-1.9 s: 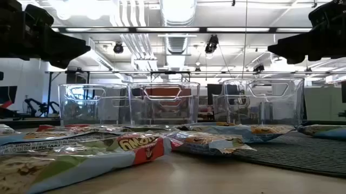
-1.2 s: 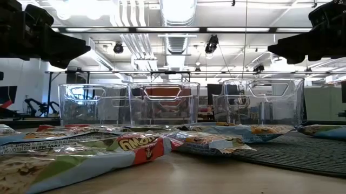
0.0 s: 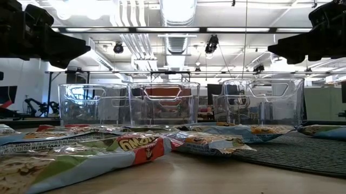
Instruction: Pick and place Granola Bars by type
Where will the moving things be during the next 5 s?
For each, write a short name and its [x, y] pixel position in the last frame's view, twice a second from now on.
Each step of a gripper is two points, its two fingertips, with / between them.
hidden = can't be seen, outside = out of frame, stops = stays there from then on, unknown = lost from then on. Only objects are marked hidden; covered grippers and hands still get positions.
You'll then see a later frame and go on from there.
blue granola bar: [328, 131] [328, 131] [328, 131] [328, 131] [328, 131] [328, 131] [325, 131] [321, 130] [317, 128] [322, 127] [322, 129]
robot's right gripper: [277, 44]/[267, 50] [277, 40]/[267, 48] [288, 26]/[276, 50] outside outside outside [345, 139]/outside [331, 126]/outside [331, 135]/[345, 131] [327, 136]/[342, 132] [336, 142]/outside

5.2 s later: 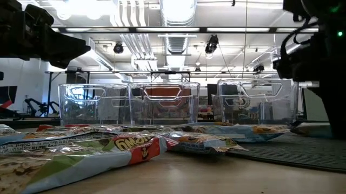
blue granola bar: [322, 130] [261, 36] [240, 119] stops
pale green and tan granola bar: [4, 130] [4, 130] [4, 130] [4, 130] [4, 130] [4, 130] [4, 130] [4, 130] [4, 130] [4, 130] [11, 120]
robot's left gripper: [88, 52]/[84, 48] [88, 52]/[84, 48] [88, 52]/[84, 48] [88, 52]/[84, 48] [89, 49]/[84, 45] [89, 31]/[86, 19] [78, 57]/[82, 48] [16, 79]/[21, 73] outside outside outside
robot's right gripper: [340, 137]/[345, 134] [249, 38]/[254, 42] [238, 58]/[250, 64] outside/[333, 46] outside outside outside outside outside stops

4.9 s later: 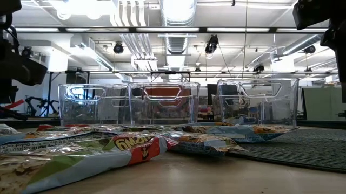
pale green and tan granola bar: [4, 130] [36, 82] [67, 34] [83, 22] [95, 19] [107, 15] [103, 55] [105, 86] [111, 112] [113, 122] [113, 122]
robot's left gripper: outside outside [70, 36]/[73, 31] [85, 42]/[88, 38] [117, 39]/[118, 34] [108, 12]/[107, 6] [111, 63]/[112, 59] [106, 71]/[109, 69] [112, 63]/[118, 58] [95, 43]/[88, 31] [83, 99]/[68, 99]
robot's right gripper: outside outside/[343, 82] outside/[340, 82] outside/[338, 82] [345, 79]/[338, 82] [341, 79]/[333, 82] [341, 80]/[334, 82] [331, 81]/[325, 84] [337, 77]/[326, 82] [345, 78]/[324, 82] outside

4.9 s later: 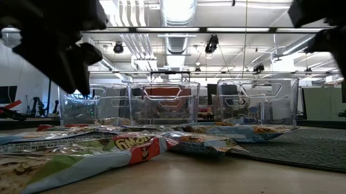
red and white granola bar: [63, 131] [63, 131] [61, 129] [62, 108] [118, 71] [156, 71] [159, 96] [162, 122] stops
light blue granola bar: hidden hidden hidden hidden hidden hidden hidden hidden hidden [301, 14] [257, 52]
robot's left gripper: [85, 92]/[72, 91] [81, 123]/[64, 128] [70, 135]/[50, 140] [62, 127]/[58, 128] [139, 53]/[140, 52] [163, 73]/[167, 70] [165, 64]/[169, 60] [143, 19]/[147, 14] [140, 11]/[143, 4] [126, 13]/[129, 7] [101, 15]/[105, 8]
robot's right gripper: outside outside outside outside outside outside outside outside outside outside [195, 27]/[199, 34]

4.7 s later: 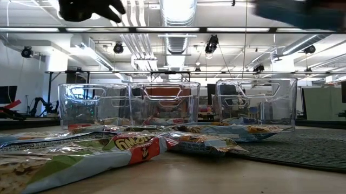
light blue granola bar: [301, 14] [235, 70] [177, 119] stops
red and white granola bar: [98, 128] [98, 128] [98, 128] [98, 128] [98, 128] [100, 128] [103, 123] [108, 84] [153, 48] [163, 77] [167, 118]
robot's left gripper: [117, 18]/[120, 12] [96, 15]/[99, 8] [80, 53]/[78, 49] [92, 83]/[89, 82] [94, 103]/[84, 103] [99, 130]/[87, 135] [97, 136]/[87, 141] [97, 88]/[94, 85] [155, 48]/[158, 44] [155, 79]/[160, 76] [154, 52]/[160, 43]
robot's right gripper: [303, 18]/[302, 24] [180, 45]/[185, 52] [167, 38]/[175, 50] [219, 37]/[219, 44] [246, 41]/[241, 47] [250, 38]/[245, 45] [252, 42]/[246, 48] [244, 29]/[245, 36] [235, 6]/[251, 19] [236, 18]/[249, 28] [238, 14]/[234, 30]

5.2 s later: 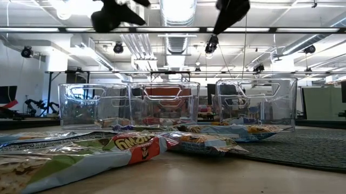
green and red Chewy granola bar: [76, 161] [76, 161] [76, 161] [89, 136] [120, 75] [150, 13] [169, 84] [161, 117] stops
granola bar with nutrition label: [70, 147] [70, 147] [70, 147] [70, 147] [70, 147] [70, 147] [70, 147] [70, 147] [70, 147] [70, 147] [78, 147]
robot's left gripper: [141, 19]/[145, 3] outside outside outside outside [82, 3]/outside [88, 26]/[91, 8] [81, 64]/[84, 50] [104, 81]/[113, 70] [105, 116]/[114, 110] [105, 131]/[112, 127]
robot's right gripper: [230, 12]/[216, 34] [230, 45]/[181, 63] [155, 99]/[115, 101] [142, 178]/[114, 155] [183, 150]/[175, 148] [163, 23]/[162, 25] [163, 82]/[169, 86] [161, 52]/[170, 57] [188, 34]/[204, 45] [209, 19]/[227, 33] [214, 18]/[232, 32]

